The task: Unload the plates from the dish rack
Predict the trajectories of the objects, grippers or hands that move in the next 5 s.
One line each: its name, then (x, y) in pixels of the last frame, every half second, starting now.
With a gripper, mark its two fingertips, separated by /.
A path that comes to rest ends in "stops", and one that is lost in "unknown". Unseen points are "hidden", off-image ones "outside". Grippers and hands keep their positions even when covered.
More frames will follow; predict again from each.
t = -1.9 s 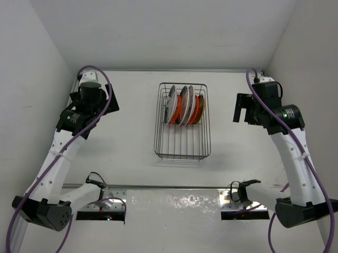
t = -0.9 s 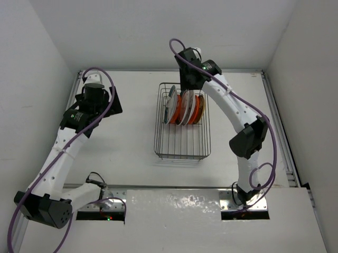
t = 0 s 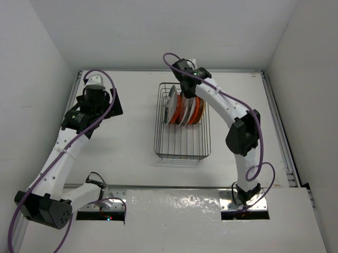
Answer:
white plate with red characters: (189, 106) (195, 99) (212, 79) (163, 92) (134, 102) (125, 113) stops
green-rimmed white plate: (183, 106) (183, 106) (184, 106) (184, 106) (184, 106) (184, 106) (185, 106) (202, 88) (186, 87) (163, 89) (119, 104)
robot's left gripper: (96, 111)/(118, 107) (99, 105)/(121, 100) (130, 91)/(146, 87) (153, 86)/(155, 85) (107, 99)/(107, 98) (107, 118)/(113, 110) (93, 106)/(104, 91) (113, 87)/(127, 78) (154, 89)/(162, 86) (155, 85)/(156, 84) (108, 109)/(108, 108)
robot's right gripper: (194, 95)/(198, 94) (202, 86)/(203, 86) (227, 70)/(228, 70) (183, 84)/(184, 84) (179, 75)/(200, 75) (191, 92)/(196, 91) (191, 94)/(192, 94) (210, 77)/(211, 77) (208, 74)/(209, 74) (182, 76)/(196, 77) (179, 83)/(199, 81)

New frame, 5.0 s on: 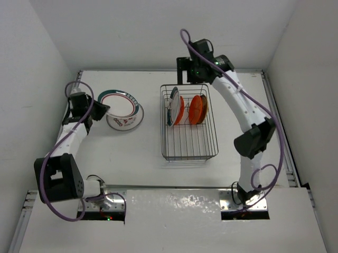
green-rimmed white plate: (118, 104) (124, 113) stops
green-rimmed white plate: (174, 106) (174, 106) (176, 106) (180, 89) (159, 94) (132, 99) (122, 113) (125, 115) stops
small orange plate: (178, 110) (178, 110) (180, 111) (180, 111) (180, 111) (180, 111) (180, 111) (179, 110) (173, 98) (158, 110) (147, 135)
robot's left gripper: (108, 108)/(108, 107) (105, 131)/(113, 118) (97, 120)/(110, 106) (129, 96)/(139, 90) (143, 94)/(147, 92) (129, 97)/(129, 97) (110, 121)/(112, 119) (106, 132)/(117, 119) (110, 108)/(122, 98) (141, 108)/(142, 108) (134, 149)/(135, 148)
robot's right gripper: (180, 82)/(200, 80) (172, 99)/(186, 95) (182, 97)/(182, 97) (198, 78)/(198, 78) (177, 88)/(177, 88) (169, 83)/(185, 86) (178, 99)/(193, 94) (186, 105)/(187, 105) (190, 89)/(190, 89) (164, 105)/(165, 105) (187, 96)/(204, 91)

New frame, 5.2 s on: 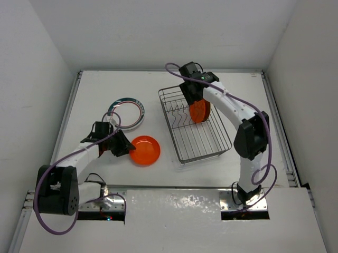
small orange plate: (198, 109) (198, 109) (198, 109) (198, 107) (177, 105) (154, 113) (148, 129) (142, 149) stops
yellow patterned plate with brown rim: (203, 107) (203, 107) (203, 107) (203, 107) (203, 107) (203, 107) (203, 107) (202, 107) (204, 103) (187, 102) (160, 112)
robot's left gripper: (130, 151)/(135, 148) (118, 138)/(132, 128) (117, 137)/(132, 127) (121, 132)/(136, 123) (136, 102)/(146, 98) (144, 101)/(145, 101) (136, 131)/(137, 131) (122, 146)/(134, 139) (120, 122)/(135, 114) (141, 104)/(150, 98) (147, 103)/(148, 103)
robot's right gripper: (195, 101)/(209, 94) (199, 101)/(208, 96) (199, 102)/(204, 98) (204, 99)/(204, 98) (200, 89)/(201, 88) (167, 101)/(167, 101) (183, 100)/(203, 97) (202, 108)/(217, 101) (209, 100)/(210, 100) (199, 95)/(200, 95) (170, 106)/(171, 106)

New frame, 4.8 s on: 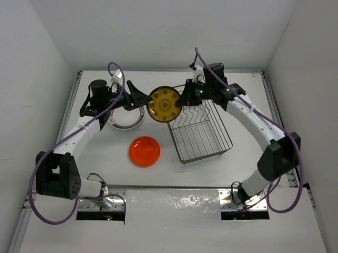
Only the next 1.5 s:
yellow patterned plate with brown rim: (164, 104) (156, 122) (147, 140) (145, 147)
robot's left gripper: (147, 102)/(152, 99) (146, 111)/(146, 110) (133, 137)/(133, 136) (119, 144)/(133, 136)
robot's right gripper: (176, 104)/(177, 104) (165, 106)/(172, 110) (181, 105)/(199, 105) (196, 106)/(215, 106)

